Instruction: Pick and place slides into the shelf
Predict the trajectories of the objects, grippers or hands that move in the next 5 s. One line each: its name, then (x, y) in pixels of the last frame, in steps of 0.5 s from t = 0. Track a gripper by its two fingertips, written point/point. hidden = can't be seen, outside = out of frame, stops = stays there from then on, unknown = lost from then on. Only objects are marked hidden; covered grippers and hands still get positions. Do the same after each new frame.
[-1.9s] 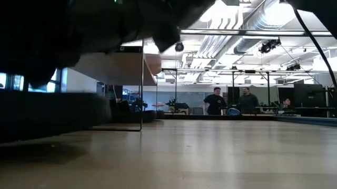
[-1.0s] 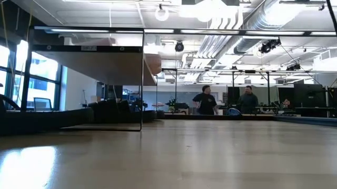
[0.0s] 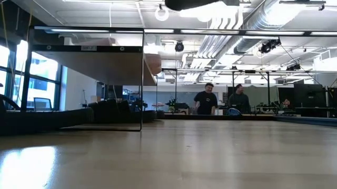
black slide sandal: (205, 1) (222, 57) (208, 93) (177, 104) (162, 111) (161, 112) stops
black slide sandal: (31, 119) (31, 119) (31, 119) (31, 119) (31, 119) (31, 119) (31, 119) (31, 119) (31, 119) (29, 119) (22, 119)
robot's right gripper: outside (216, 43)/(216, 43) (206, 81)/(206, 81) (179, 97)/(179, 97) (157, 106)/(157, 106) (159, 106)/(158, 108) (167, 101)/(166, 102) (188, 84)/(186, 85) (177, 32)/(172, 38) (174, 41)/(169, 47) (174, 41)/(169, 47)

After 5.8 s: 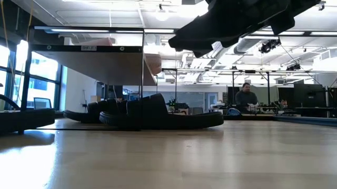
black slide sandal: (11, 119) (11, 119) (11, 119) (11, 119) (14, 119) (18, 120) (22, 119) (28, 115) (34, 111) (53, 92) hidden
robot's right gripper: (176, 37)/(170, 43) (176, 37)/(170, 43) (176, 37)/(170, 43) (176, 37)/(170, 44) (176, 37)/(170, 44) (176, 38)/(170, 45) (176, 39)/(170, 45) (176, 39)/(170, 45) (176, 39)/(170, 46) outside/(188, 3) outside

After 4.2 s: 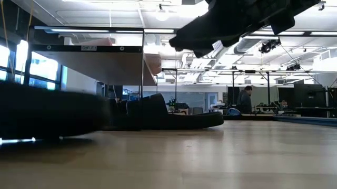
black slide sandal: (37, 109) hidden hidden hidden hidden hidden hidden hidden hidden (151, 5) (179, 11)
robot's right gripper: (177, 37)/(170, 44) outside outside outside outside outside outside outside outside outside outside

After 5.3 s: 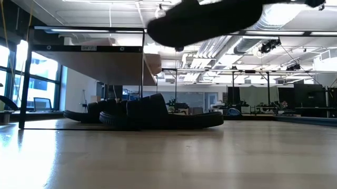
black slide sandal: (205, 20) (230, 59) (233, 89) (230, 98) (228, 104) (229, 112) (229, 115) (229, 115) (229, 115) (223, 115) (196, 114)
robot's left gripper: outside outside outside outside outside outside outside outside (147, 9)/(147, 4) (113, 7)/(114, 3) (107, 6)/(107, 2)
robot's right gripper: (242, 1)/(241, 0) (260, 40)/(259, 39) (265, 75)/(263, 73) (260, 93)/(259, 91) (258, 101)/(255, 98) (260, 102)/(253, 97) (249, 77)/(246, 76) (239, 77)/(242, 84) (226, 86)/(230, 92) (219, 101)/(221, 105) (193, 103)/(196, 106)

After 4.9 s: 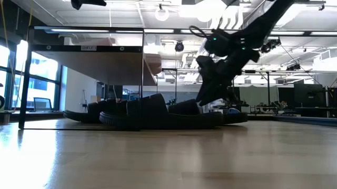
black slide sandal: (199, 114) (183, 113) (179, 109) (176, 106) (175, 106) (175, 106) (175, 106) (175, 106) (173, 107) (170, 110) (166, 112)
robot's right gripper: (198, 102)/(200, 105) (180, 102)/(182, 106) (174, 98)/(177, 102) (170, 93)/(172, 97) (164, 102)/(166, 106) (167, 104)/(167, 106) (174, 106)/(174, 108) (200, 85)/(199, 86) (225, 90)/(225, 90) (226, 109)/(226, 109) (220, 107)/(220, 107)

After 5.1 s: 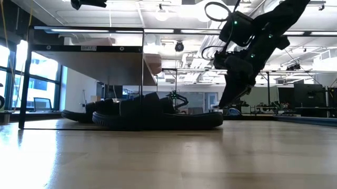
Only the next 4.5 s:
black slide sandal: (157, 114) (157, 114) (157, 114) (152, 114) (148, 114) (148, 114) (148, 114) (148, 114) (146, 114) (137, 114)
black slide sandal: (165, 113) (165, 113) (165, 113) (159, 113) (155, 112) stops
robot's left gripper: (107, 7)/(107, 4) (106, 8)/(107, 5) (101, 16)/(102, 14) (100, 16)/(102, 14) stops
robot's right gripper: (220, 107)/(220, 107) (230, 104)/(230, 104) (228, 112)/(228, 112) (212, 116)/(212, 116) (205, 109)/(205, 109) (199, 104)/(199, 104) (210, 87)/(210, 87) (224, 88)/(224, 88) (217, 111)/(217, 111) (197, 119)/(197, 119)

